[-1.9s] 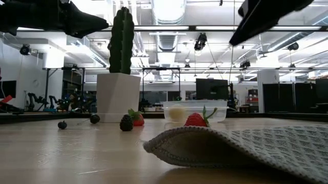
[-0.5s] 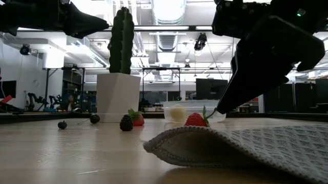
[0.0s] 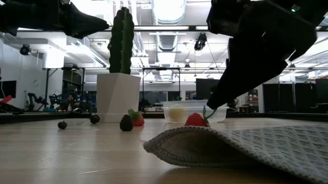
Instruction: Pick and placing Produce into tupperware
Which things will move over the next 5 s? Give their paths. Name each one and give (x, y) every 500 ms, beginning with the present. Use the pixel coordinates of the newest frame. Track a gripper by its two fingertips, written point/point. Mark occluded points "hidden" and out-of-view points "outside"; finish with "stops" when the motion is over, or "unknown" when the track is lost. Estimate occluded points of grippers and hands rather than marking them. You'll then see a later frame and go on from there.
robot's right gripper: (211, 105)/(213, 104) (217, 114)/(218, 113) (215, 132)/(217, 129) (212, 120)/(214, 119) (210, 117)/(213, 116) (210, 116)/(212, 115) (214, 118)/(214, 118) (216, 119)/(216, 119) (216, 118)/(216, 118) (213, 119)/(214, 117) (204, 113)/(207, 111)

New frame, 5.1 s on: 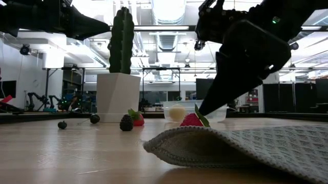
large red strawberry with stem: (194, 122) (194, 122) (191, 117) (191, 96) (195, 77) (194, 93) (192, 103) (191, 108) (191, 113) stops
robot's left gripper: (110, 30)/(109, 28) (110, 30)/(109, 28) (110, 30)/(109, 28) (110, 30)/(109, 28) (110, 30)/(108, 28) (111, 32)/(109, 31) (112, 36)/(110, 34) (112, 36)/(110, 34) (112, 34)/(110, 32) (111, 24)/(110, 22) (112, 21)/(110, 17)
robot's right gripper: (203, 111)/(205, 109) (204, 111)/(205, 110) (205, 111)/(205, 111) (196, 77)/(196, 77) (202, 65)/(202, 65) (196, 88)/(196, 88) (192, 103)/(193, 103) (192, 104)/(192, 104) (185, 69)/(186, 72) (236, 12)/(232, 18) (247, 24)/(243, 28)

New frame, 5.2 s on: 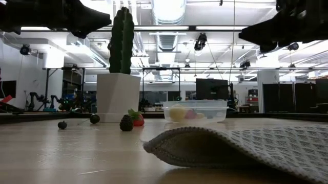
dark cherry with stem: (95, 119) (95, 119) (95, 119) (95, 119) (95, 119) (96, 119) (97, 118) (102, 112) (105, 102) (107, 95) (141, 66)
robot's left gripper: (112, 23)/(111, 20) (90, 69)/(89, 66) (87, 98)/(87, 99) (92, 113)/(92, 116) (94, 118)/(96, 121) (96, 121)/(97, 124) (96, 123)/(96, 124) (109, 110)/(108, 111) (106, 107)/(105, 107) (105, 98)/(104, 97) (145, 66)/(144, 66)
robot's right gripper: (241, 33)/(239, 36) (236, 25)/(234, 28) (236, 31)/(234, 33) (236, 36)/(235, 38) stops

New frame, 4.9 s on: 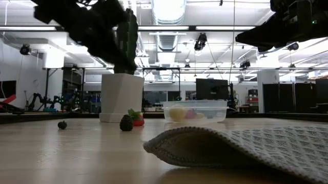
dark cherry with stem: (132, 67) (178, 63) (195, 77) (203, 93) (204, 100) (213, 116) stops
robot's left gripper: (135, 69)/(134, 68) (182, 62)/(182, 63) (202, 76)/(203, 78) (204, 96)/(204, 97) (202, 97)/(203, 99) (201, 91)/(202, 94) (152, 55)/(150, 55) (104, 78)/(100, 78) (73, 106)/(66, 107) (67, 115)/(60, 117) (68, 118)/(61, 120)

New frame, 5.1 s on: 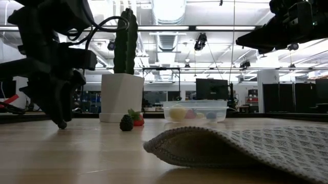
small dark blueberry: (62, 125) (62, 125) (62, 125) (62, 125) (72, 117) (110, 86) (155, 56) (183, 70) (191, 91) (193, 96) (193, 97)
robot's left gripper: (67, 119)/(60, 121) (66, 125)/(59, 127) (65, 126)/(59, 127) (62, 126)/(61, 127) (70, 121)/(69, 121) (114, 84)/(114, 84) (156, 57)/(156, 57) (190, 70)/(190, 70) (195, 92)/(195, 93) (193, 97)/(193, 98) (193, 97)/(192, 98)

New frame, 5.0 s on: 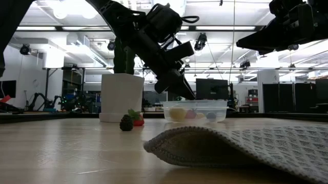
small dark blueberry: (193, 97) (193, 97) (200, 119) (193, 116) stops
robot's left gripper: (193, 97)/(192, 98) (193, 96)/(193, 99) (192, 87)/(192, 93) (158, 79)/(156, 83) (131, 93)/(132, 97) (123, 104)/(127, 107) (125, 106)/(130, 108) (122, 113)/(129, 115) (124, 115)/(132, 116) (125, 124)/(132, 125) (126, 121)/(133, 122)

